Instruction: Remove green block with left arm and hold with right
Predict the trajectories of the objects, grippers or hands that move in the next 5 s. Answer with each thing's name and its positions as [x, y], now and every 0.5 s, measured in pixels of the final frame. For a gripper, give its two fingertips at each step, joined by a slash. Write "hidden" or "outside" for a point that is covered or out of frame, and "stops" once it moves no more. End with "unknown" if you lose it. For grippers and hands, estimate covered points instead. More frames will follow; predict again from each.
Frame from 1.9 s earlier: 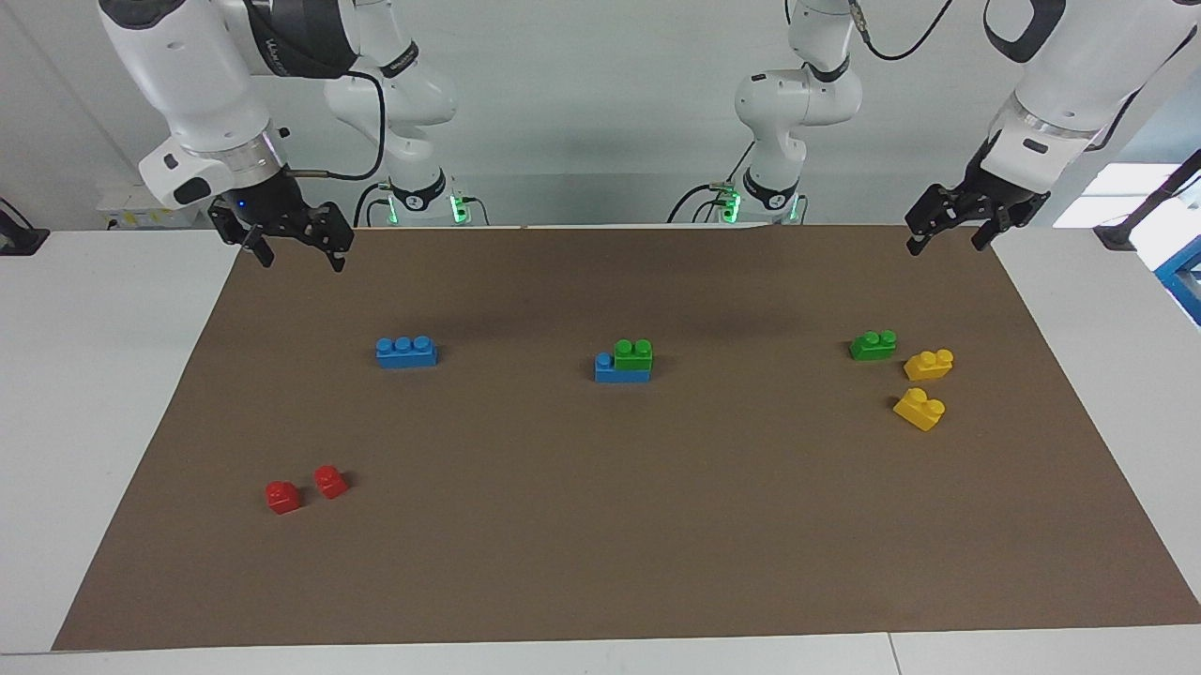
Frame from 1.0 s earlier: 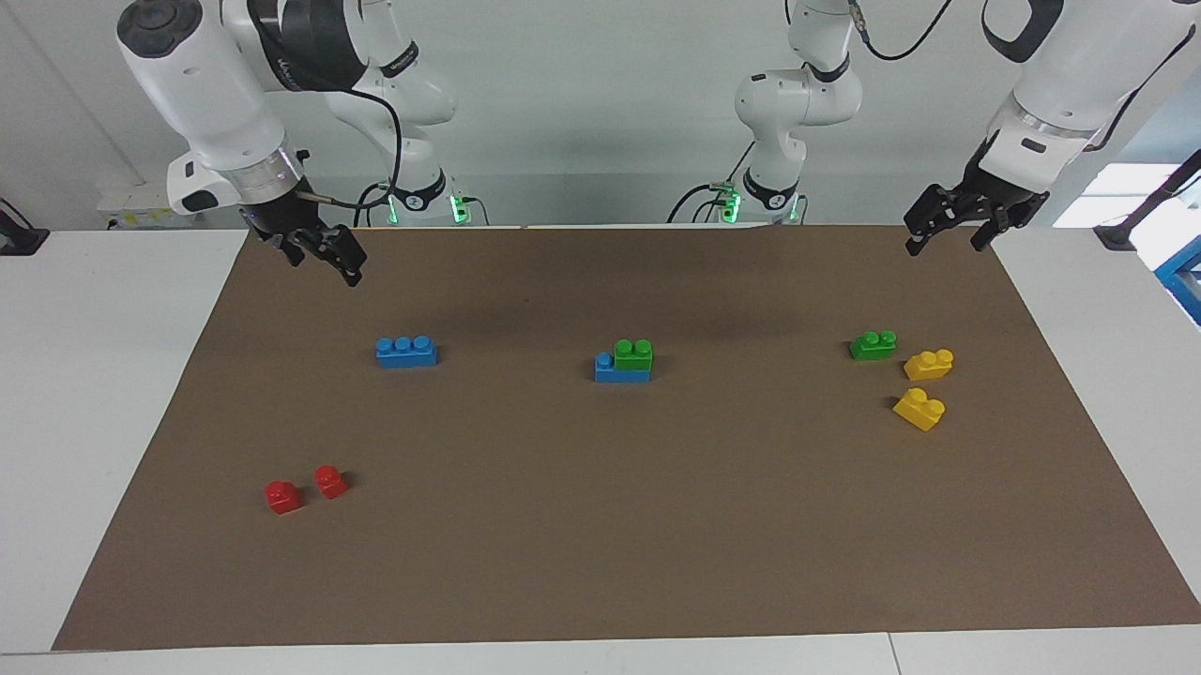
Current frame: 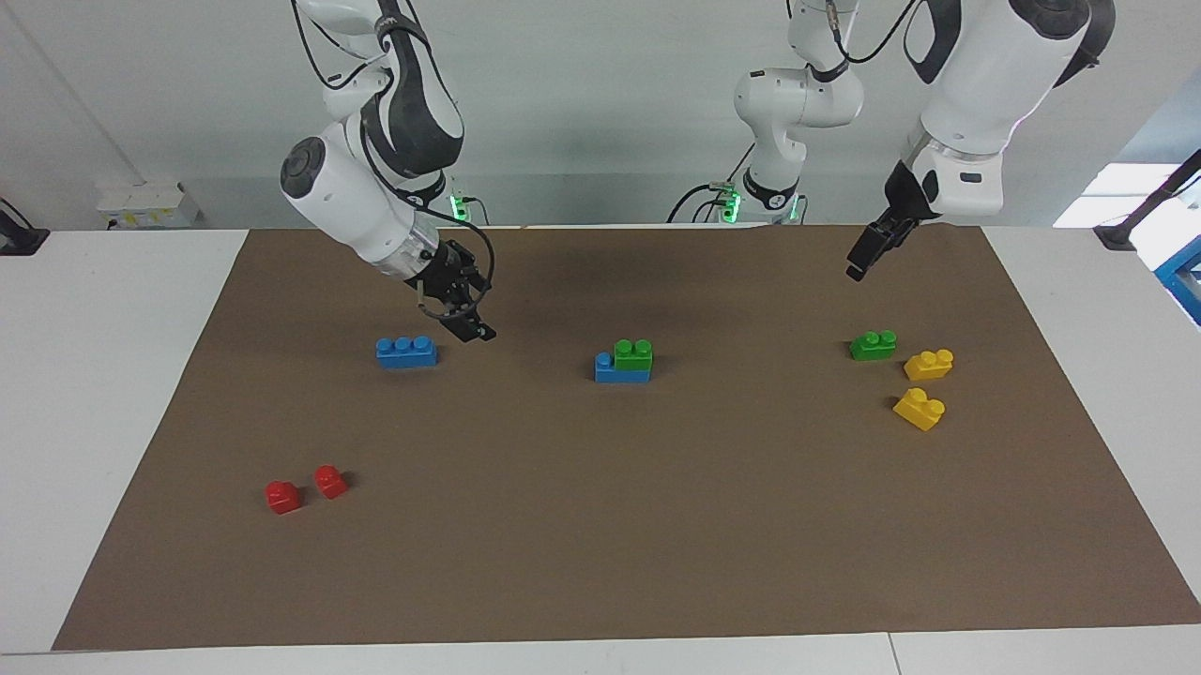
robot's left gripper: [858, 275]/[893, 244] [814, 294]/[815, 251] [749, 293]/[736, 251] [686, 302]/[671, 263] [659, 335]/[646, 296] [653, 349]/[640, 310] [650, 361]/[636, 322] [650, 375]/[636, 335] [649, 376]/[636, 337] [649, 376]/[636, 337] [645, 371]/[637, 347]
robot's right gripper: [488, 292]/[491, 336] [541, 311]/[541, 356] [569, 320]/[565, 365] [580, 330]/[576, 373] [592, 338]/[588, 380] [599, 343]/[596, 384] [602, 347]/[599, 387] [607, 345]/[604, 385] [613, 351]/[613, 380] [616, 359]/[616, 373] [614, 361]/[615, 375]

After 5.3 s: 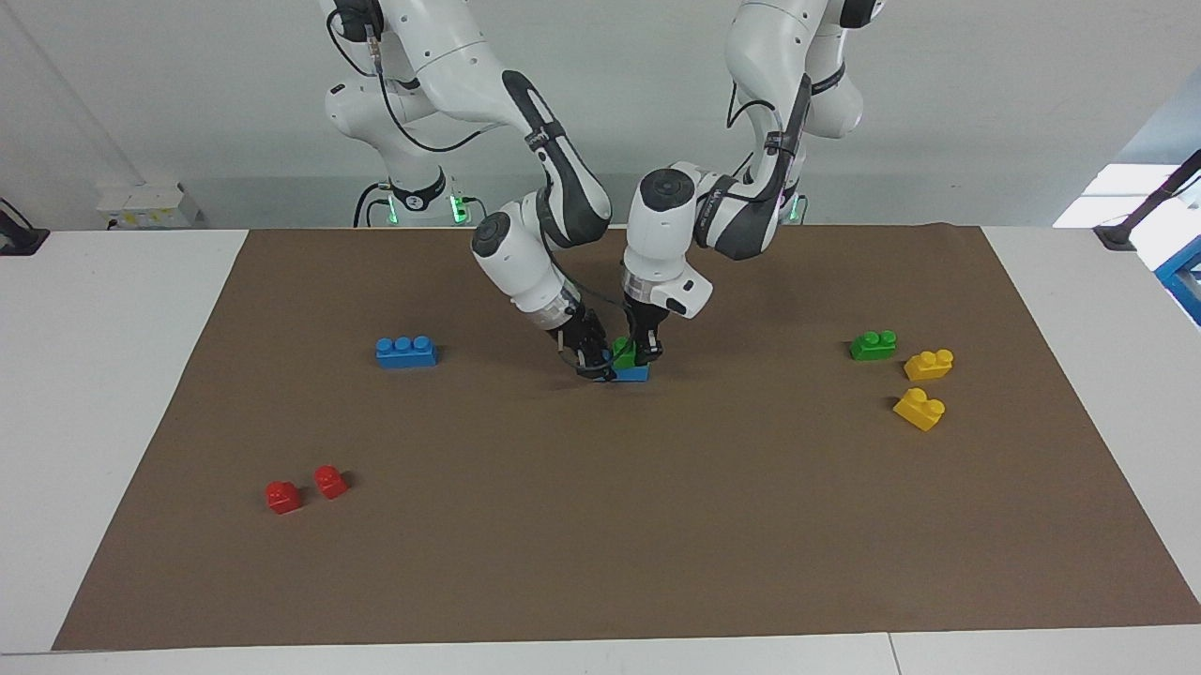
green block: [629, 352] [630, 352] [648, 339] [683, 330] [723, 332] [793, 342] [839, 357] [855, 376] [847, 391] [835, 394] [835, 394]
long blue block: [621, 367] [621, 367] [620, 365] [576, 368] [481, 379] [435, 386] [416, 394] stops
robot's left gripper: [640, 366]/[635, 350] [641, 365]/[636, 350] [663, 350]/[657, 335] [693, 342]/[687, 326] [731, 348]/[734, 332] [797, 361]/[808, 347] [849, 374]/[860, 362] [868, 397]/[875, 383] [859, 407]/[865, 394] [843, 411]/[849, 398] [844, 411]/[851, 398]
robot's right gripper: [613, 364]/[613, 379] [614, 365]/[614, 379] [615, 363]/[615, 377] [572, 363]/[574, 378] [462, 377]/[463, 394] [433, 382]/[432, 399] [404, 393]/[402, 410] [405, 398]/[403, 414] [408, 399]/[406, 416] [409, 399]/[407, 416] [413, 389]/[411, 423]

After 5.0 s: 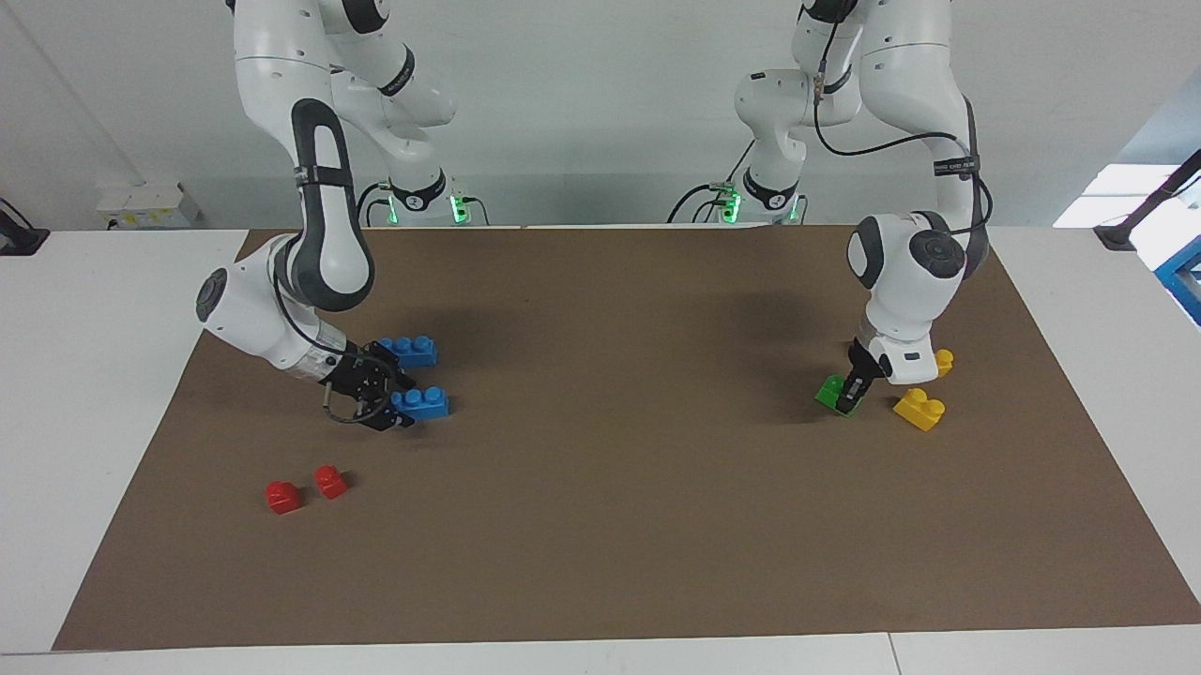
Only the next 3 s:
robot's left gripper: [844, 411]/[851, 398] [846, 414]/[864, 384] [871, 403]/[893, 368] [888, 367]/[923, 339] [911, 309]/[963, 294] [920, 264]/[980, 256] [924, 256]/[987, 251]
robot's right gripper: [413, 389]/[411, 424] [408, 383]/[406, 423] [405, 370]/[402, 410] [387, 346]/[388, 387] [350, 309]/[367, 340] [315, 272]/[358, 288] [275, 251]/[334, 258]

